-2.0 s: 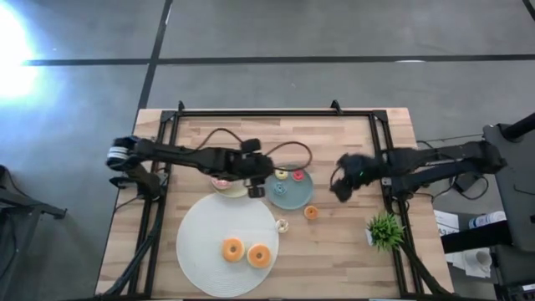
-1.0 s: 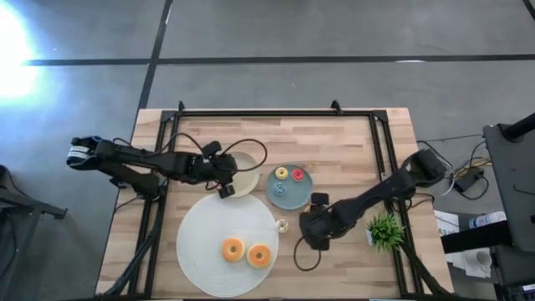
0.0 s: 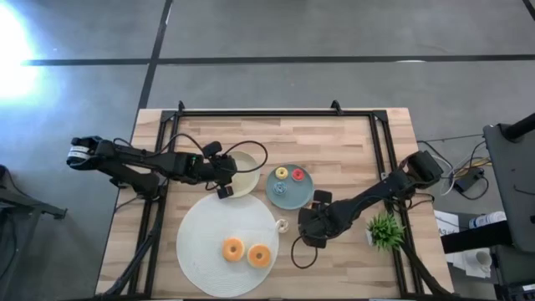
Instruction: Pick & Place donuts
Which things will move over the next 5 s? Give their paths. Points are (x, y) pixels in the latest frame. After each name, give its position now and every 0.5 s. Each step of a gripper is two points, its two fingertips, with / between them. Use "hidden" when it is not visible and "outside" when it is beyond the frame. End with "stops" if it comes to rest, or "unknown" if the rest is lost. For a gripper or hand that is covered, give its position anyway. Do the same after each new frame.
small pink-iced donut: hidden hidden hidden hidden hidden (317, 184) (313, 156) (307, 154) (304, 152) (300, 153) (296, 155)
robot's left gripper: (234, 163)/(236, 171) (234, 163)/(237, 170) (234, 163)/(237, 170) (234, 163)/(237, 170) (234, 163)/(237, 170) (249, 159)/(252, 167) (283, 165)/(285, 173) (297, 152)/(301, 160) (297, 153)/(301, 160) (297, 150)/(300, 157) (297, 153)/(297, 154)
robot's right gripper: (310, 221)/(311, 213) (315, 219)/(316, 210) (311, 221)/(313, 212) (311, 221)/(312, 213) (312, 215)/(313, 213) (317, 186)/(318, 186) (311, 153)/(311, 154) (304, 153)/(304, 153) (304, 151)/(304, 151) (298, 153)/(298, 153) (297, 153)/(297, 154)

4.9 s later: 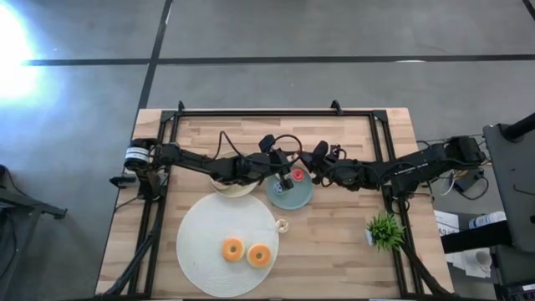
small pink-iced donut: (297, 155) (294, 156) (293, 182) hidden hidden hidden hidden hidden (301, 194) stops
robot's left gripper: (296, 152)/(298, 155) (294, 156)/(294, 156) (291, 181)/(291, 182) (299, 187)/(299, 187) (303, 185)/(301, 189) (297, 184)/(294, 192) (278, 195)/(275, 203) (272, 211)/(276, 216) (279, 218)/(283, 222) (280, 215)/(285, 220) (280, 220)/(283, 223)
robot's right gripper: (297, 153)/(297, 153) (301, 159)/(302, 163) (330, 147)/(332, 151) (329, 149)/(331, 152) (329, 150)/(331, 153) (329, 150)/(331, 154) (326, 159)/(329, 161) (327, 173)/(331, 172) (328, 178)/(331, 175) stops

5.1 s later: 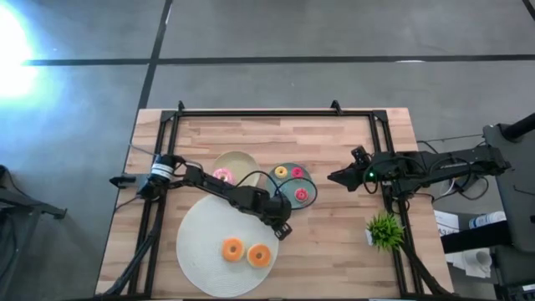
large lilac-iced donut: (232, 249) (232, 249) (232, 249) (232, 249) (232, 248) (232, 248) (232, 248) (233, 247) (236, 242) (255, 223) (269, 207)
robot's left gripper: (282, 220)/(283, 222) (292, 199)/(292, 199) (284, 191)/(286, 193) (276, 189)/(280, 195) (254, 240)/(253, 247) (238, 254)/(238, 262) (232, 254)/(234, 263) (233, 253)/(234, 262) (235, 252)/(236, 253) (258, 234)/(258, 234) (267, 212)/(267, 212)
robot's right gripper: (328, 177)/(331, 175) (329, 177)/(332, 175) (329, 177)/(332, 174) (329, 178)/(333, 175) (330, 178)/(333, 175) (330, 178)/(333, 175) (330, 178)/(333, 174) (330, 177)/(334, 173) (330, 176)/(334, 173) (320, 186)/(318, 176) (299, 198)/(296, 188)

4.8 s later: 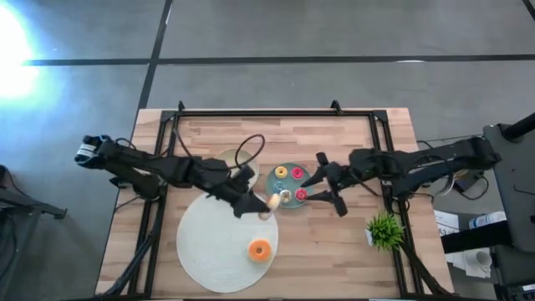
large lilac-iced donut: (270, 207) (268, 208) (267, 205) (266, 202) (265, 189) (255, 176) (241, 165) (236, 161) stops
robot's left gripper: (270, 210)/(270, 210) (268, 210)/(268, 210) (267, 202)/(267, 202) (267, 201)/(267, 201) (268, 193)/(268, 194) (240, 159)/(244, 164) (222, 167)/(227, 172) (216, 166)/(221, 171) (219, 177)/(223, 182) (244, 226)/(244, 233) (264, 251)/(263, 259)
robot's right gripper: (305, 198)/(302, 188) (288, 201)/(283, 189) (278, 206)/(270, 190) (275, 204)/(270, 195) (271, 192)/(271, 192) (265, 170)/(265, 170) (241, 156)/(241, 156) (238, 154)/(240, 151) (251, 157)/(252, 148) (294, 175)/(296, 166) (320, 189)/(323, 180)

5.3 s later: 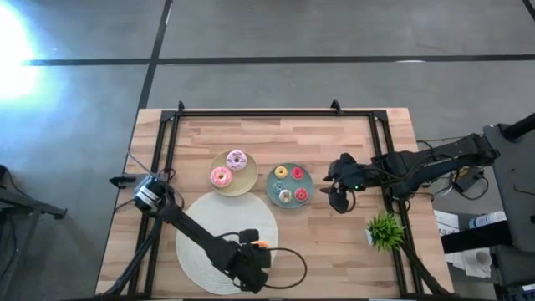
large chocolate-iced donut: (260, 252) (259, 248) (257, 245) (257, 243) (257, 243) (258, 235) (260, 222) (262, 212) (258, 210) (258, 208) (258, 200)
robot's left gripper: (260, 256)/(260, 263) (259, 255)/(259, 261) (256, 253)/(257, 263) (259, 245)/(259, 256) (257, 246)/(257, 257) (259, 246)/(259, 247) (264, 229)/(264, 230) (262, 215)/(262, 215) (258, 212)/(258, 212) (260, 211)/(260, 211) (258, 199)/(259, 201)
robot's right gripper: (321, 190)/(323, 181) (316, 192)/(319, 183) (314, 192)/(316, 183) (314, 192)/(316, 183) (314, 192)/(316, 183) (312, 196)/(313, 186) (301, 208)/(297, 196) (278, 207)/(274, 196) (268, 212)/(263, 201) (266, 213)/(261, 202) (263, 202)/(262, 201)

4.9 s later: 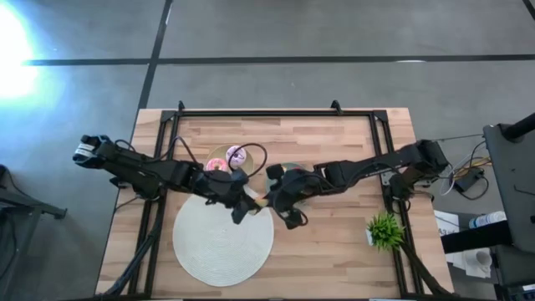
large chocolate-iced donut: (258, 206) (255, 179) (248, 177) (240, 175) stops
robot's left gripper: (259, 204)/(260, 205) (230, 172)/(236, 179) (215, 165)/(222, 172) (215, 165)/(222, 173) (215, 165)/(222, 172) (215, 165)/(222, 172) (215, 165)/(222, 172) (215, 165)/(222, 172) (216, 164)/(222, 171) (231, 147)/(237, 153) (233, 151)/(237, 158)
robot's right gripper: (263, 206)/(262, 203) (260, 180)/(260, 179) (235, 173)/(236, 173) (233, 170)/(234, 169) (233, 175)/(236, 172) (232, 178)/(233, 176) (236, 173)/(240, 166) (237, 170)/(241, 159) (253, 166)/(254, 154) (304, 153)/(308, 141) (336, 154)/(340, 144)

